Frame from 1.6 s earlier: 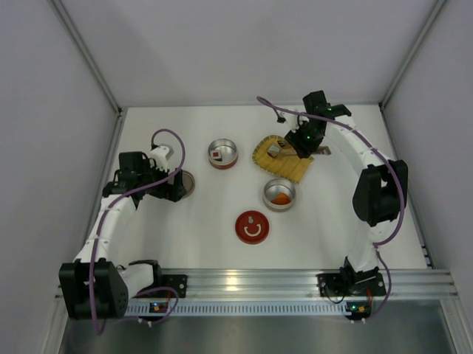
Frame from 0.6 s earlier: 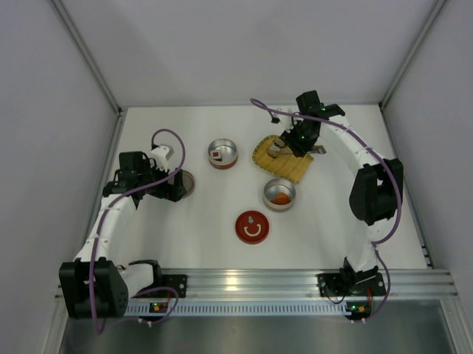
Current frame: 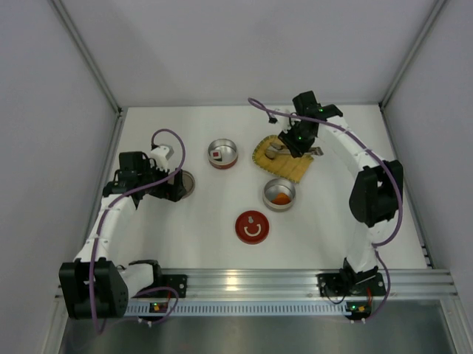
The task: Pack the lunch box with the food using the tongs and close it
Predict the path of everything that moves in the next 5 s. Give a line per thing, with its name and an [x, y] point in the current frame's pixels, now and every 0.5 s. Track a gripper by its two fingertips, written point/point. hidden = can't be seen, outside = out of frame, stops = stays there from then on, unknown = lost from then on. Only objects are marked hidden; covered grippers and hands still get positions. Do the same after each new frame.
metal tongs: [293, 151] [276, 147] [259, 143] [253, 143] [252, 146] [250, 144] [250, 146] [250, 145] [269, 133] [320, 130] [346, 160]
black and white sushi piece: [271, 153] [252, 149] [233, 145] [227, 148] [227, 151] [226, 150] [228, 153] stops
robot's right gripper: [294, 156]/[298, 150] [271, 151]/[276, 144] [256, 146]/[259, 139] [256, 149]/[258, 142] [254, 149]/[256, 142] [253, 148]/[254, 141] [254, 150]/[254, 142] [252, 152]/[253, 141] [251, 141]/[252, 135] [337, 139]/[342, 137] [344, 163]/[351, 162]

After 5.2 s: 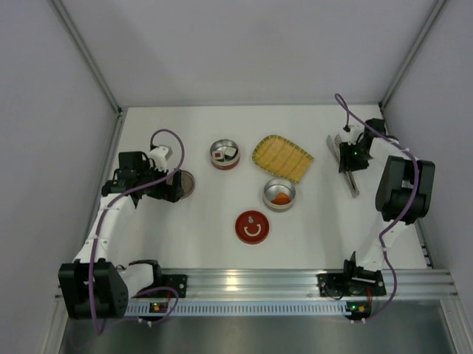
round taupe lid: [180, 184] [180, 184] hidden [180, 184] [179, 184] [178, 184] [177, 186] [176, 189] [193, 174] [209, 169] [214, 173]
robot's left gripper: [162, 187]/[184, 193] [161, 187]/[182, 195] [173, 186]/[190, 199] [217, 208]/[225, 219] [181, 184]/[193, 192] [180, 185]/[189, 193] [183, 197]/[188, 203] [186, 199]/[186, 199] [201, 158]/[201, 158] [209, 186]/[209, 186] [212, 187]/[212, 187]
robot's right gripper: [340, 171]/[348, 170] [336, 174]/[352, 172] [337, 152]/[360, 145] [328, 184]/[348, 174] [326, 191]/[345, 179] [324, 191]/[341, 180] [323, 191]/[341, 180] [320, 190]/[337, 181] [290, 186]/[302, 174] [261, 186]/[266, 170] [238, 184]/[240, 166]

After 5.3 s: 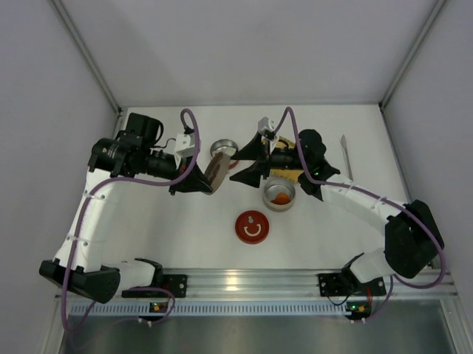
round taupe lid: [216, 173] [216, 177] [212, 178] [204, 170] [209, 172] [212, 169] [214, 164] [238, 158] [286, 176] [328, 206] [323, 210]
robot's left gripper: [213, 189]/[213, 189] [213, 191]/[213, 191] [212, 197]/[212, 197] [205, 188]/[205, 188] [209, 189]/[209, 189] [212, 185]/[212, 185] [215, 180]/[215, 180] [215, 172]/[216, 182] [202, 160]/[213, 180] [194, 159]/[210, 175] [189, 165]/[207, 179]
robot's right gripper: [229, 177]/[231, 158] [220, 174]/[220, 163] [223, 177]/[223, 167] [229, 188]/[228, 173] [223, 179]/[223, 159] [217, 181]/[216, 166] [216, 175]/[216, 168] [224, 163]/[224, 162] [313, 166]/[314, 165] [332, 207]/[332, 206] [324, 207]/[325, 207]

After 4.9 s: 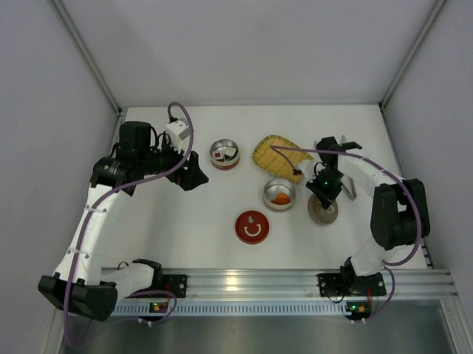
round taupe lid: [323, 209] [322, 212] [321, 212] [323, 212] [324, 212] [325, 205] [309, 175] [282, 183] [280, 189] stops
robot's left gripper: [190, 164]/[208, 178] [188, 166]/[206, 180] [188, 166]/[206, 180] [189, 166]/[207, 180] [189, 166]/[207, 180] [190, 167]/[207, 181] [196, 171]/[209, 183] [186, 170]/[196, 177] [187, 176]/[197, 183] stops
robot's right gripper: [325, 207]/[326, 206] [319, 208]/[320, 207] [318, 210]/[321, 207] [320, 211]/[323, 207] [323, 212]/[326, 208] [328, 204]/[328, 203] [310, 169]/[309, 168] [284, 180]/[284, 179] [283, 184]/[282, 183] stops

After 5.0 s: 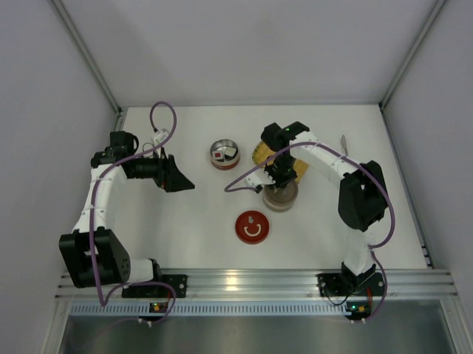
round taupe lid: [281, 191] [280, 192] [279, 192] [278, 192] [279, 199] [284, 215] [284, 231] [285, 235] [287, 232] stops
beige steel container: [279, 195] [279, 195] [279, 195] [277, 194] [279, 201] [283, 218] [284, 234] [285, 237] [287, 234] stops
robot's left gripper: [186, 177]/[194, 185] [185, 177]/[194, 185] [184, 178]/[193, 187] [184, 179]/[192, 187] [182, 180]/[191, 188] [172, 175]/[183, 181] [170, 173]/[182, 180] [169, 177]/[181, 186] [170, 179]/[181, 188] [169, 180]/[181, 191] [186, 194]/[197, 213]
robot's right gripper: [283, 187]/[282, 187] [283, 188]/[282, 188] [282, 189]/[282, 189] [279, 188]/[278, 187] [281, 194]/[281, 194] [287, 215]/[287, 214] [286, 230]/[286, 230] [285, 240]/[286, 234] [286, 225]/[287, 217] [291, 214]/[291, 212] [287, 218]/[290, 202]

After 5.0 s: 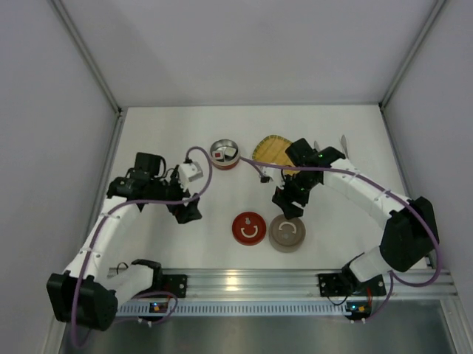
robot's left gripper: [190, 196]/[201, 216] [197, 195]/[210, 212] [213, 196]/[223, 216] [228, 198]/[235, 220] [232, 202]/[236, 226] [244, 211]/[245, 234] [249, 220]/[248, 241] [252, 219]/[251, 240] [252, 216]/[251, 236] [252, 209]/[251, 227] [251, 212]/[251, 229]
robot's right gripper: [287, 218]/[290, 202] [294, 222]/[294, 219] [289, 220]/[294, 206] [282, 204]/[289, 195] [258, 205]/[262, 197] [251, 214]/[255, 205] [252, 215]/[256, 208] [253, 218]/[256, 212] [254, 221]/[256, 215] stops

